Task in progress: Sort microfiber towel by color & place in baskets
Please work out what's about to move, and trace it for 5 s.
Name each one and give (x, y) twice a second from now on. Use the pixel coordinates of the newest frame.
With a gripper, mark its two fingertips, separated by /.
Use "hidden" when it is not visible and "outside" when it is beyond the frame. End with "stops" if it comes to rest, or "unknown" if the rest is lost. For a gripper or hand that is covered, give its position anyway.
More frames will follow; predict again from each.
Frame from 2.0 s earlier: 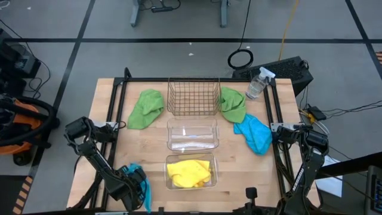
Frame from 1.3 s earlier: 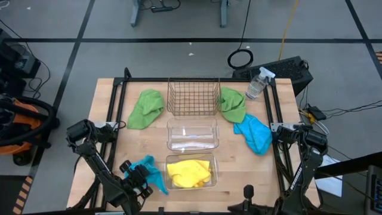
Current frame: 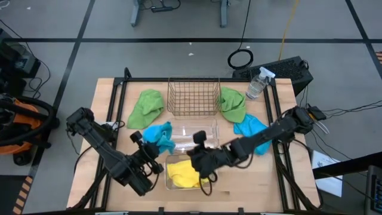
teal-blue microfiber towel: (159, 137) (171, 132) (178, 139) (184, 143) (191, 142) (193, 143) (192, 153) (195, 155) (198, 154) (199, 152) (196, 142)
robot's left gripper: (161, 140)/(161, 141) (173, 136)/(173, 137) (185, 144)/(185, 145) (188, 149)/(188, 150) (185, 148)/(186, 155) (179, 143)/(182, 152) (185, 145)/(188, 156) (191, 145)/(194, 161) (195, 149)/(195, 162) (193, 153)/(193, 155) (189, 139)/(190, 140)
robot's right gripper: (187, 153)/(187, 152) (178, 142)/(177, 133) (179, 148)/(176, 136) (182, 145)/(181, 142) (192, 140)/(192, 139) (197, 141)/(197, 139) (190, 153)/(190, 152) (191, 151)/(190, 150) (190, 153)/(190, 152) (196, 153)/(194, 146) (209, 156)/(207, 143)

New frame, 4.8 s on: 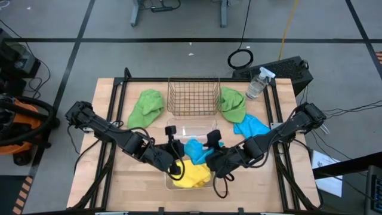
teal-blue microfiber towel: (199, 150) (192, 130) (195, 128) (198, 131) (201, 133) stops
robot's left gripper: (191, 146)/(191, 147) (184, 124)/(184, 125) (185, 124)/(186, 125) (186, 122)/(188, 130) (187, 126)/(190, 137) (195, 128)/(197, 140) (201, 131)/(202, 144) (202, 134)/(203, 148) (202, 138)/(202, 152) stops
robot's right gripper: (204, 157)/(202, 145) (222, 149)/(221, 139) (230, 144)/(230, 137) (233, 140)/(233, 134) (235, 137)/(236, 132) (237, 137)/(239, 132) (246, 136)/(249, 131) (249, 134)/(254, 125) (246, 132)/(253, 125) (245, 131)/(253, 126) (245, 133)/(246, 133)

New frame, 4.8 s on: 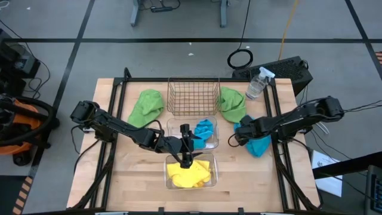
bright blue microfiber towel: (253, 137) (245, 141) (233, 141) (223, 138) (215, 137) (211, 141) (212, 141) (213, 141) (211, 141) (207, 139) (205, 139)
robot's left gripper: (202, 139)/(202, 153) (202, 139)/(202, 152) (202, 139)/(202, 152) (206, 138)/(206, 153) (209, 138)/(209, 152) (208, 138)/(208, 153) (213, 134)/(214, 152) (215, 137)/(215, 150) (212, 144)/(212, 146) (205, 141)/(205, 143) (203, 142)/(203, 143)
robot's right gripper: (245, 133)/(249, 130) (240, 136)/(241, 135) (230, 140)/(230, 140) (224, 137)/(224, 136) (219, 137)/(219, 136) (212, 143)/(212, 143) (213, 144)/(213, 143) (214, 144)/(214, 144) (215, 150)/(215, 144) (221, 155)/(221, 141) (203, 163)/(202, 152)

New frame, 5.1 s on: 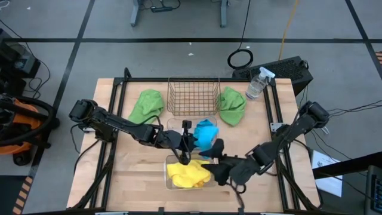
bright blue microfiber towel: (205, 139) (202, 145) (200, 152) (200, 155) (200, 154) (202, 153) (202, 152) (205, 156) (203, 157) stops
robot's left gripper: (203, 142)/(203, 144) (202, 149)/(202, 150) (200, 157)/(200, 159) (201, 157)/(201, 159) (202, 153)/(202, 155) (203, 154)/(203, 158) (197, 153)/(194, 166) (195, 145)/(194, 160) (205, 158)/(200, 174) (205, 152)/(200, 167) (204, 153)/(201, 163)
robot's right gripper: (201, 164)/(199, 154) (203, 156)/(202, 146) (203, 159)/(201, 146) (201, 157)/(201, 149) (202, 160)/(204, 146) (203, 157)/(204, 149) (207, 151)/(207, 149) (211, 156)/(211, 155) (207, 155)/(207, 154) (205, 155)/(205, 154) (206, 158)/(205, 157)

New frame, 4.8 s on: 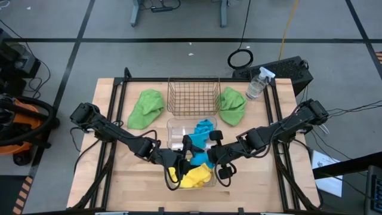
bright blue microfiber towel: (201, 158) (201, 157) (196, 141) (191, 133) (192, 137) (192, 137) (190, 137) (188, 135) stops
robot's left gripper: (204, 151)/(200, 165) (201, 157)/(201, 158) (194, 137)/(194, 139) (182, 125)/(182, 127) (180, 131)/(181, 135) (183, 124)/(184, 133) (175, 123)/(176, 133) (175, 124)/(177, 134) (174, 124)/(176, 133) (169, 123)/(170, 126) (162, 126)/(163, 127)
robot's right gripper: (206, 158)/(205, 157) (205, 158)/(205, 157) (215, 156)/(215, 146) (219, 153)/(220, 143) (219, 152)/(220, 143) (220, 151)/(221, 142) (220, 150)/(221, 141) (223, 150)/(224, 141) (227, 154)/(228, 145) (225, 150)/(225, 143) (224, 143)/(224, 141)

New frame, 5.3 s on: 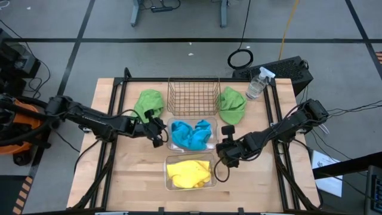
robot's left gripper: (166, 126)/(166, 127) (170, 123)/(170, 124) (164, 138)/(164, 138) (162, 167)/(162, 168) (166, 164)/(166, 164) (163, 135)/(163, 135) (152, 113)/(155, 117) (150, 107)/(156, 114) (149, 111)/(152, 117) (156, 108)/(156, 109) (154, 105)/(155, 105)
robot's right gripper: (221, 144)/(221, 144) (221, 147)/(221, 147) (225, 156)/(225, 156) (224, 163)/(224, 163) (226, 165)/(226, 165) (233, 158)/(233, 158) (232, 155)/(232, 155) (230, 154)/(230, 154) (228, 155)/(228, 155) (217, 156)/(217, 156) (205, 144)/(205, 144)

